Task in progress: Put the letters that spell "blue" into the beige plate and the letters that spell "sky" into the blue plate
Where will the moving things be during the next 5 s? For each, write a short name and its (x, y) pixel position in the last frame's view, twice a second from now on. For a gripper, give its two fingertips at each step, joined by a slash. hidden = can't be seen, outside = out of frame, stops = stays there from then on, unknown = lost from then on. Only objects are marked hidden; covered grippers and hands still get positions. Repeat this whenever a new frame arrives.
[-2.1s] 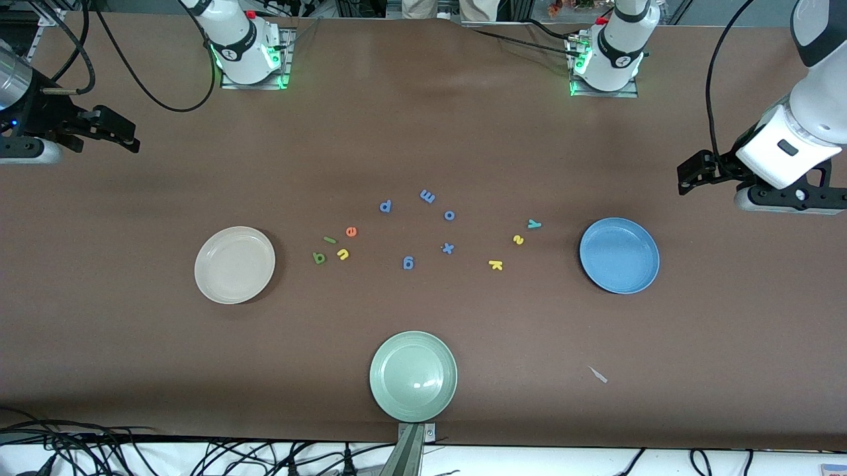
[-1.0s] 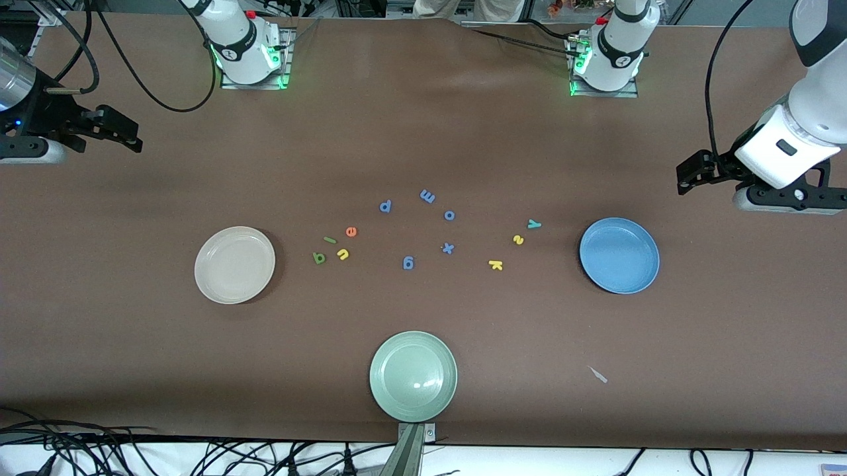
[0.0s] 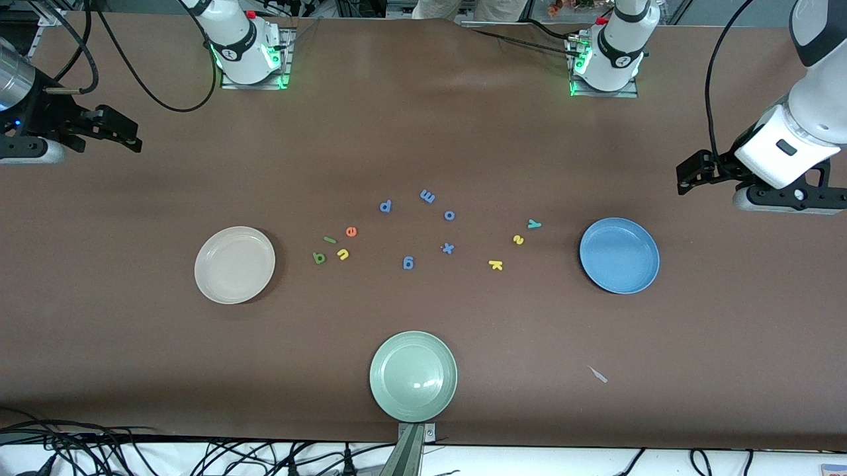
robot's left gripper: (681, 189)/(734, 191) (681, 189)/(734, 191) (681, 189)/(734, 191) (681, 189)/(734, 191) (681, 189)/(734, 191) (681, 189)/(734, 191) (681, 189)/(734, 191) (681, 189)/(734, 191) (679, 189)/(732, 192) (638, 197)/(687, 204) (559, 225)/(600, 237)
robot's right gripper: (86, 148)/(138, 148) (87, 148)/(138, 148) (86, 148)/(138, 148) (86, 148)/(138, 148) (86, 148)/(137, 148) (86, 148)/(137, 148) (86, 148)/(137, 148) (86, 148)/(137, 148) (86, 149)/(137, 149) (116, 182)/(163, 181) (163, 204)/(207, 200)

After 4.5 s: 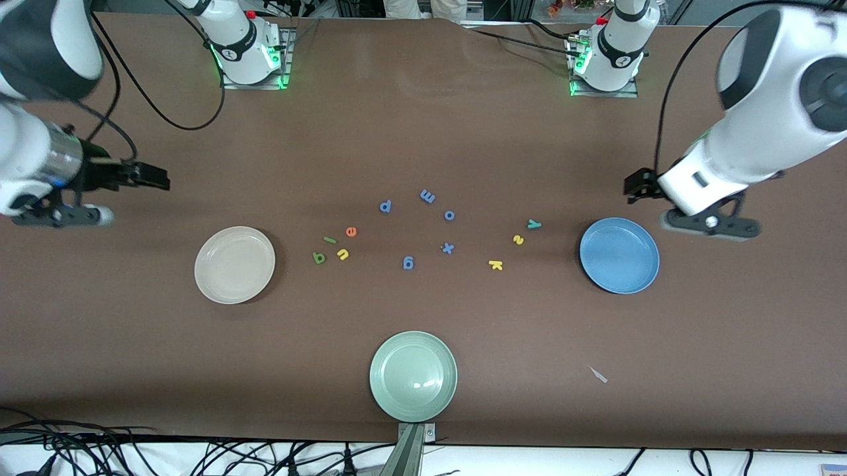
yellow letter k: (495, 264) hidden hidden hidden hidden hidden hidden hidden hidden hidden (609, 258)
robot's left gripper: (632, 198)/(681, 205) (555, 225)/(595, 237) (507, 227)/(540, 247) (501, 250)/(519, 280) (486, 250)/(498, 281) (487, 258)/(493, 274) (495, 260)/(497, 269) (528, 256)/(531, 265) (606, 258)/(611, 266) (608, 245)/(621, 268) (558, 230)/(583, 257)
robot's right gripper: (120, 186)/(166, 185) (164, 205)/(208, 201) (231, 231)/(272, 231) (287, 247)/(322, 250) (294, 254)/(327, 258) (303, 252)/(328, 255) (308, 252)/(327, 254) stops

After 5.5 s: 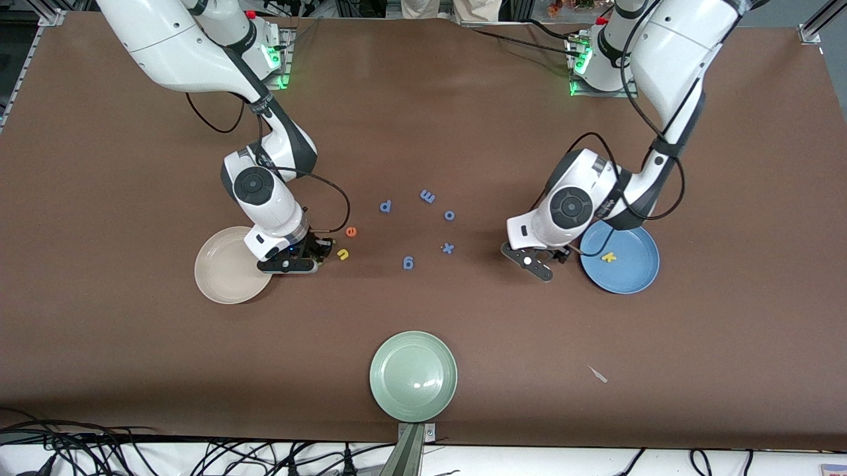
green letter b: (319, 258) (319, 258) (319, 258) hidden hidden hidden hidden hidden (259, 255) stops
robot's left gripper: (520, 234)/(549, 253) (503, 229)/(531, 247) (511, 235)/(524, 244) (536, 233)/(545, 238) (604, 240)/(613, 246) (607, 237)/(627, 249) (554, 217)/(588, 232) (513, 216)/(543, 220) (516, 221)/(542, 224) (526, 225)/(552, 227) (528, 224)/(544, 226)
robot's right gripper: (308, 260)/(321, 260) (308, 259)/(321, 259) (308, 259)/(321, 259) (316, 260)/(329, 260) (318, 260)/(327, 260) (285, 263)/(295, 262) (243, 252)/(261, 249) (265, 248)/(285, 247) (311, 237)/(330, 240) (320, 237)/(339, 239) (321, 237)/(340, 240)

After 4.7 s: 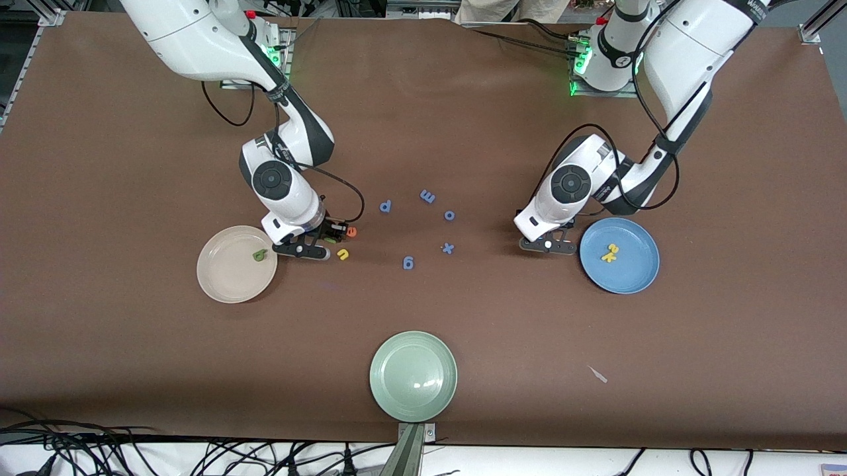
green letter l: (330, 239) (330, 244) (332, 280) (332, 292) (332, 292) hidden hidden hidden hidden hidden hidden
robot's left gripper: (529, 225)/(548, 227) (530, 225)/(542, 226) (537, 225)/(540, 225) (524, 207)/(545, 211) (527, 196)/(554, 201) (529, 198)/(550, 203) (532, 199)/(543, 202) (564, 210)/(575, 213) (633, 234)/(647, 240) (629, 231)/(666, 250) (680, 229)/(735, 246)
robot's right gripper: (320, 237)/(339, 240) (321, 238)/(339, 240) (324, 239)/(335, 240) (323, 241)/(336, 243) (302, 270)/(327, 270) (314, 289)/(338, 285) (317, 293)/(340, 285) (319, 295)/(338, 286) (320, 295)/(334, 288) (325, 299)/(335, 294) (327, 298)/(331, 297)

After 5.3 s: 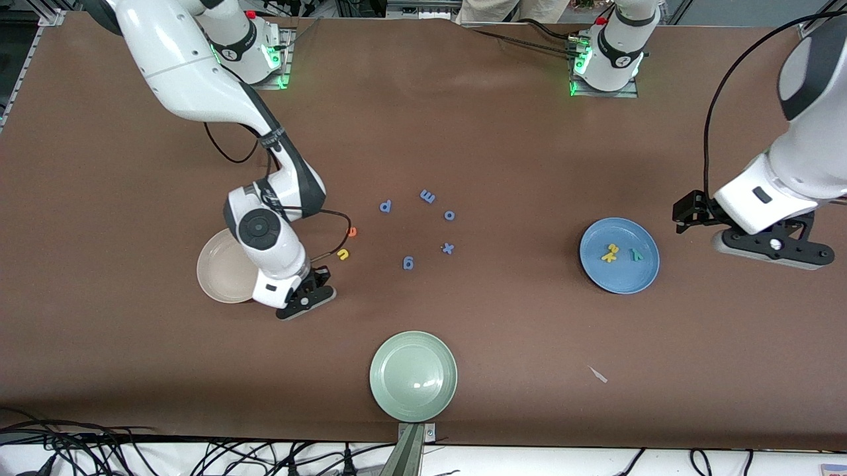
yellow letter u: (343, 254) (343, 254) (343, 254) hidden hidden (343, 254) hidden hidden hidden (257, 257) (257, 257)
robot's left gripper: (680, 227)/(736, 238) (697, 210)/(749, 213) (681, 180)/(733, 183) (683, 179)/(735, 181) stops
robot's right gripper: (310, 297)/(313, 296) (241, 265)/(245, 263) (244, 250)/(264, 245) (312, 253)/(333, 253) (330, 255)/(349, 259) (333, 253)/(352, 256) (336, 254)/(347, 256) (285, 255)/(297, 255) (242, 255)/(254, 253) (270, 247)/(293, 248) (330, 235)/(351, 241)

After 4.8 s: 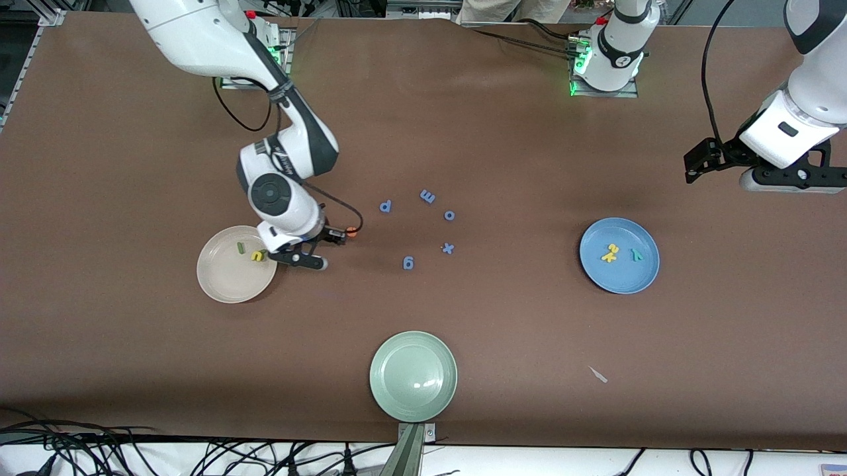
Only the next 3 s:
orange letter e: (351, 231) (351, 231) (351, 231) (334, 236) (290, 247) (252, 255) (235, 258)
robot's right gripper: (314, 238)/(336, 243) (342, 231)/(363, 237) (343, 228)/(361, 233) (343, 233)/(352, 235) (259, 245)/(270, 244) (221, 244)/(241, 240) (189, 241)/(231, 234)

